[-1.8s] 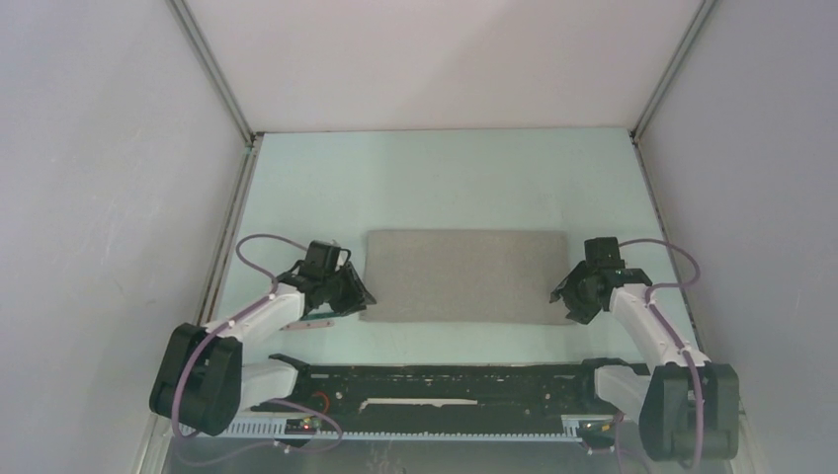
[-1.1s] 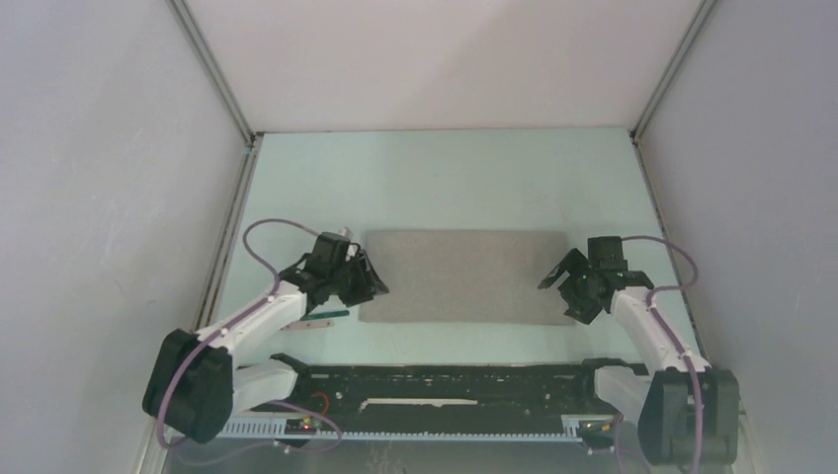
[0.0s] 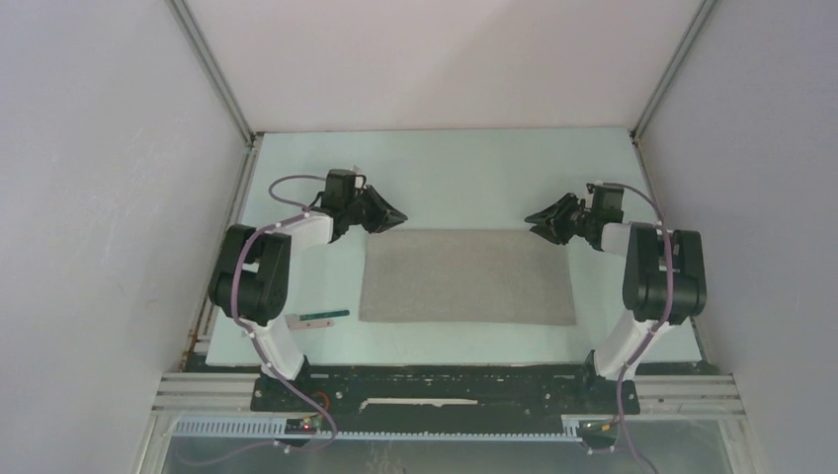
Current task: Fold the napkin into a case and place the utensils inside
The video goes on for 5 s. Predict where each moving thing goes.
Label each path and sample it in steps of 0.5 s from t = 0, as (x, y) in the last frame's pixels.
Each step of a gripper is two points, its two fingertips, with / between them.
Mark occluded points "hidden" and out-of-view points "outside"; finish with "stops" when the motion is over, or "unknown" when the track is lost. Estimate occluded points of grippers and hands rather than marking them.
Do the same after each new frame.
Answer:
robot's left gripper: (403, 219)/(405, 217) (376, 228)/(383, 214) (368, 215)/(385, 194) (415, 235)/(430, 213) (397, 231)/(408, 208) (382, 231)/(392, 207) (381, 231)/(391, 207) (365, 220)/(381, 196) (379, 230)/(402, 218) (381, 262)/(405, 252) (381, 263)/(406, 254)
robot's right gripper: (528, 219)/(532, 227) (533, 209)/(541, 233) (531, 205)/(543, 227) (460, 216)/(473, 236) (467, 209)/(477, 230) (495, 207)/(504, 229) (538, 209)/(543, 233) (561, 207)/(572, 231) (565, 227)/(584, 242) (556, 257)/(574, 266) (551, 271)/(572, 280)

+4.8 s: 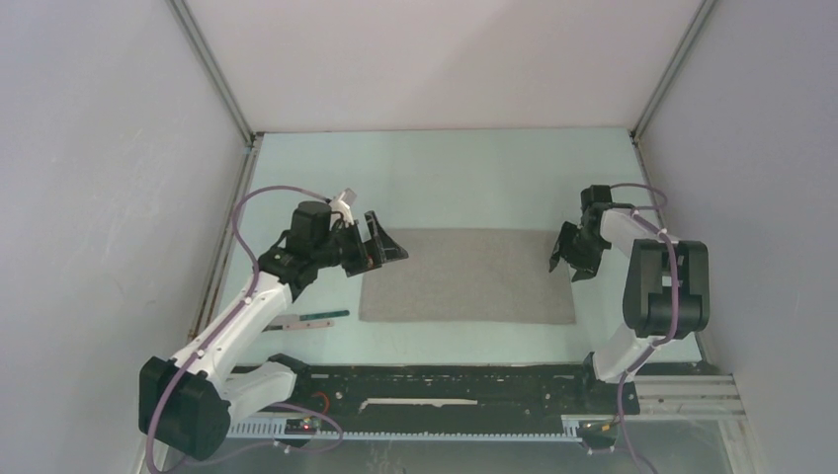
grey cloth napkin: (467, 275) (467, 275) (470, 274) (482, 272) (488, 270) (472, 270) (458, 270) (445, 271) stops
robot's left gripper: (381, 263)/(406, 254) (381, 263)/(406, 254) (382, 263)/(407, 253) (380, 264)/(405, 255) (366, 262)/(392, 251) (359, 260)/(385, 248) (356, 264)/(382, 253) stops
robot's right gripper: (552, 270)/(572, 279) (555, 274)/(570, 280) (563, 274)/(563, 274) (585, 268)/(585, 268) (581, 250)/(581, 250) (499, 249)/(499, 249) (428, 263)/(428, 263) (408, 267)/(408, 267) (406, 267)/(406, 267) (408, 265)/(408, 265) (413, 266)/(413, 266)

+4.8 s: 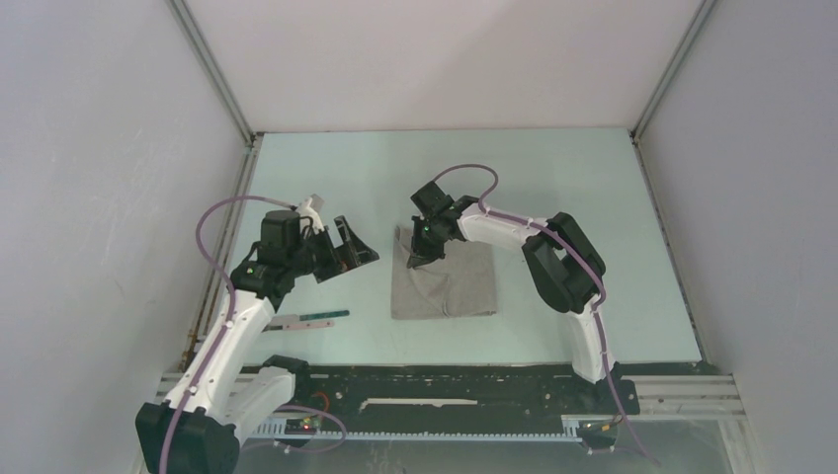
robot's left gripper: (350, 266)/(376, 255) (350, 267)/(376, 256) (362, 265)/(386, 251) (379, 263)/(401, 246) (367, 258)/(391, 244) (370, 266)/(395, 253) (385, 297)/(407, 289) (401, 290)/(410, 287) (411, 297)/(418, 295) (406, 301)/(413, 298) (400, 301)/(408, 299)
robot's right gripper: (411, 265)/(411, 265) (401, 266)/(411, 268) (430, 258)/(452, 265) (428, 276)/(449, 285) (395, 298)/(414, 304) (460, 275)/(476, 280) (496, 317)/(513, 324) (490, 303)/(497, 305) (487, 303)/(494, 304) (488, 302)/(503, 304) (499, 309)/(509, 310)

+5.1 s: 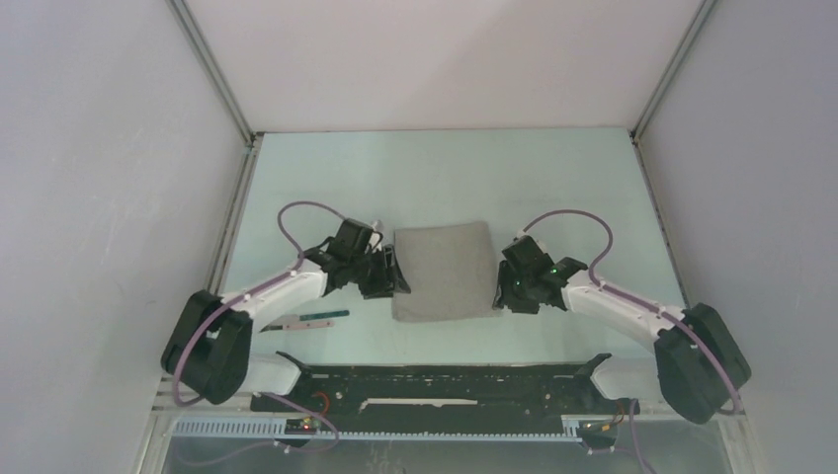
grey cloth napkin: (445, 272) (445, 272) (443, 261) (438, 243) (442, 246) (454, 257) stops
robot's left gripper: (393, 294)/(409, 289) (380, 247)/(403, 235) (383, 250)/(404, 238) (378, 244)/(402, 230) (387, 254)/(394, 250) (418, 297)/(424, 293) (416, 300)/(425, 295) (416, 311)/(427, 302) (418, 309)/(425, 302) (421, 305)/(421, 305) (418, 306)/(418, 306)
robot's right gripper: (495, 306)/(512, 309) (489, 319)/(501, 327) (500, 289)/(503, 292) (490, 211)/(509, 221) (478, 263)/(497, 272) (489, 261)/(509, 269) (503, 277)/(521, 285) (509, 282)/(521, 291) (509, 280)/(522, 288) (508, 281)/(521, 289) (503, 287)/(511, 293)

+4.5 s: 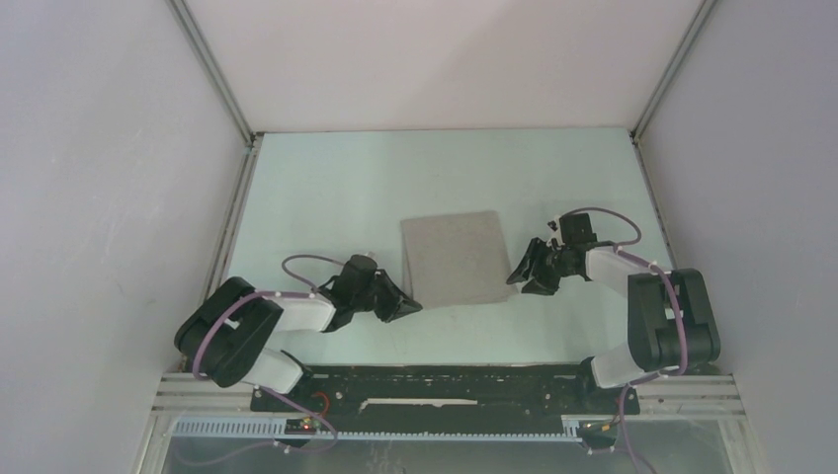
robot's left gripper: (420, 305)/(420, 305) (418, 306)/(418, 306) (417, 306)/(417, 306) (417, 306)/(417, 306) (415, 269)/(415, 269) (410, 276)/(410, 276) (412, 292)/(412, 292) (403, 295)/(403, 295) (398, 297)/(400, 295) stops
robot's right gripper: (508, 281)/(521, 290) (503, 287)/(511, 293) (508, 287)/(512, 289) (510, 289)/(510, 289) (504, 276)/(504, 276) (500, 258)/(500, 258) (490, 278)/(492, 279) (493, 288)/(500, 293) stops

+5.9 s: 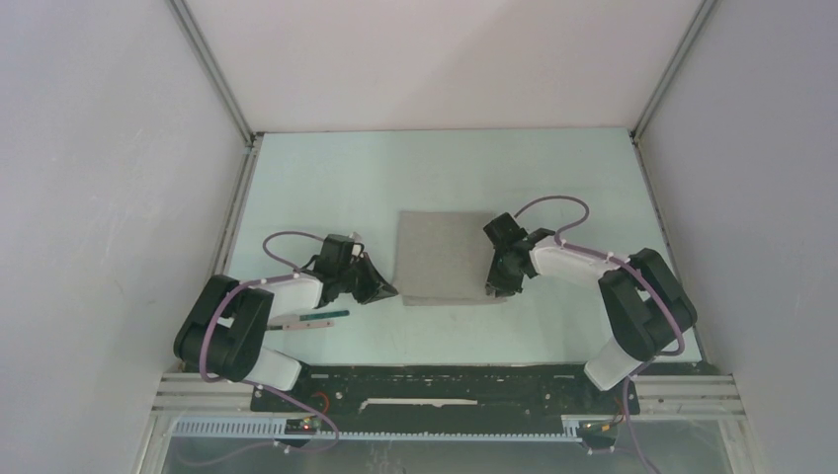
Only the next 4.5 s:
robot's right gripper: (490, 292)/(495, 294) (492, 283)/(492, 283) (499, 264)/(499, 264) (501, 280)/(501, 280) (489, 287)/(501, 292) (490, 286)/(499, 290) (490, 290)/(504, 294) (490, 289)/(502, 292) (495, 287)/(495, 287) (499, 278)/(499, 278)

